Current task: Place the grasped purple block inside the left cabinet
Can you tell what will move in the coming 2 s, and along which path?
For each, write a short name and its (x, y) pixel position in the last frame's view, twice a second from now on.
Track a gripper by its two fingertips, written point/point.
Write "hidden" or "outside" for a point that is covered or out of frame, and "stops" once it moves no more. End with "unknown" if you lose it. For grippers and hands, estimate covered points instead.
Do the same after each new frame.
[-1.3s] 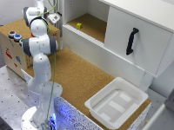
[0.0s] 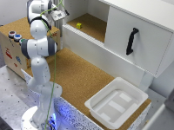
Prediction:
purple block: (49, 28) (59, 34) (69, 41) (77, 40) hidden
gripper: (51, 24)/(48, 25) (61, 31)/(58, 31) (71, 38)/(67, 37) (79, 35)/(76, 34) (84, 32)/(81, 30)

